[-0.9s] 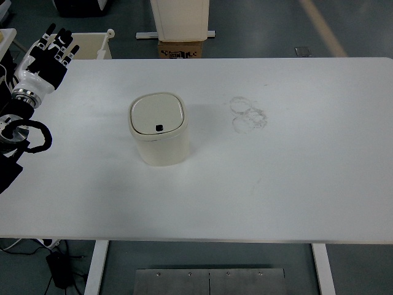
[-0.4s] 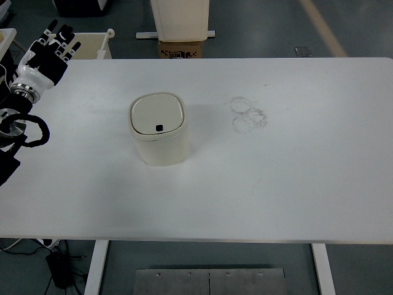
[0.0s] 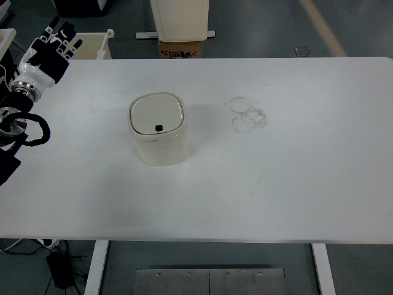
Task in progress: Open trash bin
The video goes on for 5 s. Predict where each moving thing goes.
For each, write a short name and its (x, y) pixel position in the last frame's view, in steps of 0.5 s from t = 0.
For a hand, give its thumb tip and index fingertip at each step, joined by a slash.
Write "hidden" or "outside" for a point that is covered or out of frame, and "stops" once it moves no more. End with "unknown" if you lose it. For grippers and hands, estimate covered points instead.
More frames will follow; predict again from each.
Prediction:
black and white robot hand: (71, 27)/(58, 18) outside outside outside outside (117, 127)/(148, 76) (125, 149)/(157, 103) (131, 160)/(162, 117) (139, 161)/(169, 118) (145, 160)/(175, 117) (147, 161)/(177, 118)

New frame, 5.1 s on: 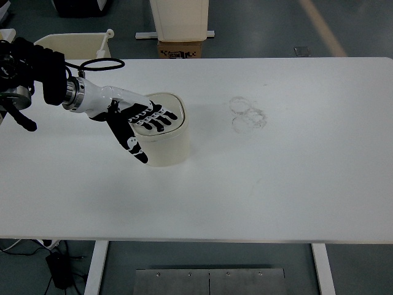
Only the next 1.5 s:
cream trash bin lid: (158, 114) (155, 101) (150, 81) (150, 81)
black and white robot hand: (147, 162)/(177, 119) (150, 138)/(181, 92) (157, 88)/(184, 33) outside

